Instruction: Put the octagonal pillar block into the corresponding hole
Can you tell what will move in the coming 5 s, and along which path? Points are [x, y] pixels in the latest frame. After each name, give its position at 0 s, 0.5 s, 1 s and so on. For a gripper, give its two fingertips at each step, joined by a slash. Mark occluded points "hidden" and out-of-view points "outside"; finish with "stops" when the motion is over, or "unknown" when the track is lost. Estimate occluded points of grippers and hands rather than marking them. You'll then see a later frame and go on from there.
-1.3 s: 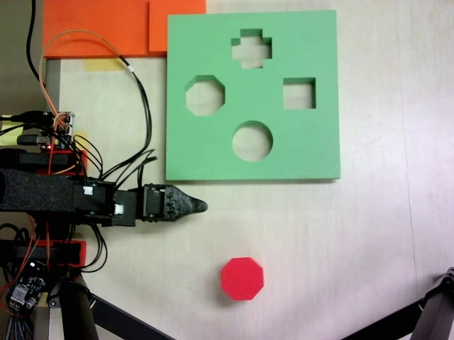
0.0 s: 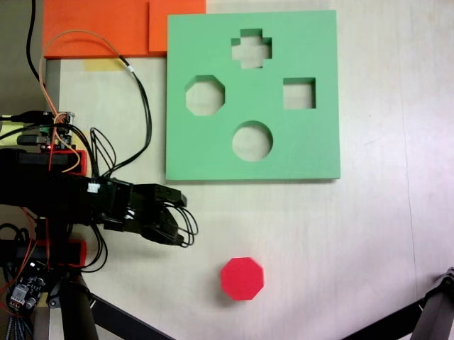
red octagonal block: [242, 278] [242, 278] [242, 278] [242, 278] [241, 278] [235, 270] [232, 198] [218, 135] [206, 86] [203, 88] [203, 89]
black robot gripper: [184, 202]/[180, 240] [204, 227]/[201, 288] [235, 242]/[233, 301] [242, 249]/[237, 303] [246, 254]/[238, 303] [238, 246]/[229, 291] [228, 171]/[221, 218] [209, 110]/[208, 156] [194, 62]/[196, 107] stops

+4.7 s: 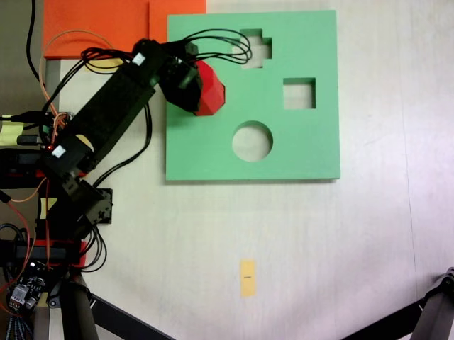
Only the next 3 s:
black robot gripper: [195, 63]/[194, 108] [198, 63]/[196, 109] [193, 68]/[201, 115] [184, 103]/[211, 141] [201, 182]/[211, 194] [205, 217]/[206, 217] [205, 217]/[206, 217]

